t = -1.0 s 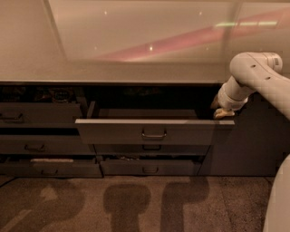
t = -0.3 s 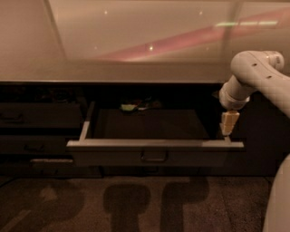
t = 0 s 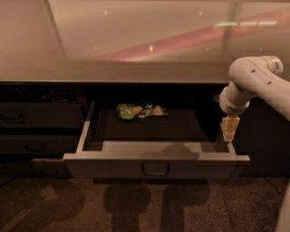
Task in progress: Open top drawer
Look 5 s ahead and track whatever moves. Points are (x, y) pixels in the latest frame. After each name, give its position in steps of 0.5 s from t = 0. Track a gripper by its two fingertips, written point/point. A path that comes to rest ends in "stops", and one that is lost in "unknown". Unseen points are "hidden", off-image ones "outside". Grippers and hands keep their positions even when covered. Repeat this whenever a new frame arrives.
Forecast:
grey top drawer: (155, 130) (155, 137) (155, 137) (155, 137) (155, 137) (155, 137) (155, 137) (155, 143) (155, 154) (155, 161) (155, 161)
green chip bag: (141, 110) (140, 115) (140, 115) (140, 115) (140, 115) (140, 115) (140, 115) (140, 120) (140, 130) (140, 135) (140, 135)
robot gripper: (228, 141)/(213, 97) (229, 142)/(215, 99) (229, 142)/(215, 99) (207, 137)/(192, 96) (200, 135)/(185, 95) (204, 146)/(188, 104) (208, 163)/(192, 118) (212, 173)/(198, 131) (223, 191)/(204, 145) (228, 202)/(207, 155) (228, 202)/(206, 157)

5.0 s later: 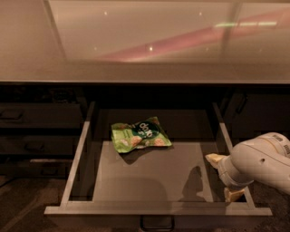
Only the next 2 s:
grey top drawer: (155, 161) (155, 162) (155, 167) stops
robot gripper: (228, 202)/(206, 157) (229, 204)/(205, 159) (231, 211)/(206, 164) (231, 205)/(207, 156) (230, 188)/(208, 132)

